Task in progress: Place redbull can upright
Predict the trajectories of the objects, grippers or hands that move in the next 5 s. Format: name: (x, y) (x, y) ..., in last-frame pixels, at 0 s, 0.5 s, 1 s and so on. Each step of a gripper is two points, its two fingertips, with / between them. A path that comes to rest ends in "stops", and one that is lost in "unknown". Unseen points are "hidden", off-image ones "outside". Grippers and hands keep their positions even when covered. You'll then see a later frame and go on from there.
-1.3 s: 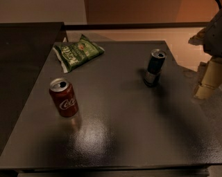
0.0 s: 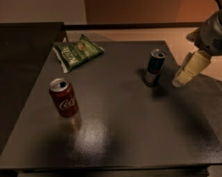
blue and silver Red Bull can: (155, 68) (155, 68) (155, 68) (155, 68) (155, 67) (154, 66) (144, 65) (129, 65) (112, 70) (102, 75) (93, 80)
robot gripper: (175, 85)/(187, 38) (167, 79)/(181, 37) (159, 76)/(175, 38) (154, 74)/(168, 42) (152, 69)/(162, 48) (151, 65)/(156, 52) (142, 63)/(146, 50) (127, 64)/(131, 50) (109, 70)/(111, 55) (99, 75)/(101, 60) (91, 80)/(92, 64)

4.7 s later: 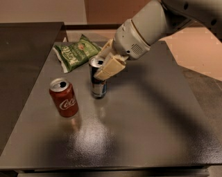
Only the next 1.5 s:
blue and silver Red Bull can: (98, 76) (91, 82) (87, 86) (86, 87)
robot gripper: (95, 77)/(97, 61) (88, 82)/(89, 66) (84, 87)/(85, 71) (83, 87)/(84, 71)

